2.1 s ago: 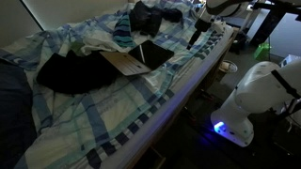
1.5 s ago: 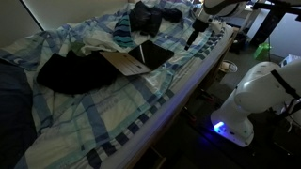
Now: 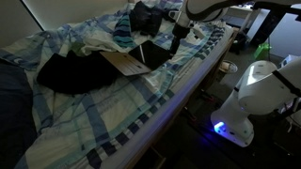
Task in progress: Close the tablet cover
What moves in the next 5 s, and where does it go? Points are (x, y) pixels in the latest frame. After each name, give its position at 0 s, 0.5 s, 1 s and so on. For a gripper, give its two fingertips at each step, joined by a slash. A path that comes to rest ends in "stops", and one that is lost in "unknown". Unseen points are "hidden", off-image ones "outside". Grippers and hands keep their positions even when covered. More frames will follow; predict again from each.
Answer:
gripper: (170, 51)/(169, 58) (171, 51)/(167, 58) (161, 50)/(156, 58) (150, 49)/(145, 59) (149, 50)/(145, 59) (141, 60)/(135, 69) (126, 63)/(120, 74) (121, 66)/(114, 77) (123, 67)/(115, 78) (119, 69)/(112, 80) (111, 72)/(107, 79)

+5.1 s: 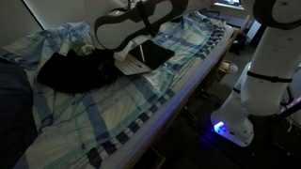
tablet with folio cover: (139, 59) (139, 59) (139, 59) (139, 59) (139, 59) (139, 58) (140, 57) (140, 57) (142, 55) (144, 54) (146, 53)
gripper: (110, 73)/(106, 79) (106, 77)/(106, 77) (108, 74)/(108, 75) (112, 73)/(112, 74) (115, 72)/(115, 73) (117, 69)/(116, 70) (118, 66)/(118, 67) (121, 67)/(121, 67) (125, 62)/(125, 63) (128, 57)/(127, 57) (132, 52)/(131, 53)

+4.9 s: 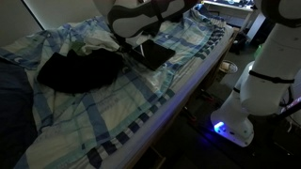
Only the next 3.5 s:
tablet with folio cover: (146, 53) (148, 53) (150, 53) (151, 54) stops
gripper: (131, 52)/(131, 53) (135, 50)/(135, 51) (143, 47)/(142, 47) (151, 47)/(150, 48) (155, 50)/(155, 50) (153, 52)/(152, 53) (148, 54)/(142, 60) (149, 54)/(141, 63)

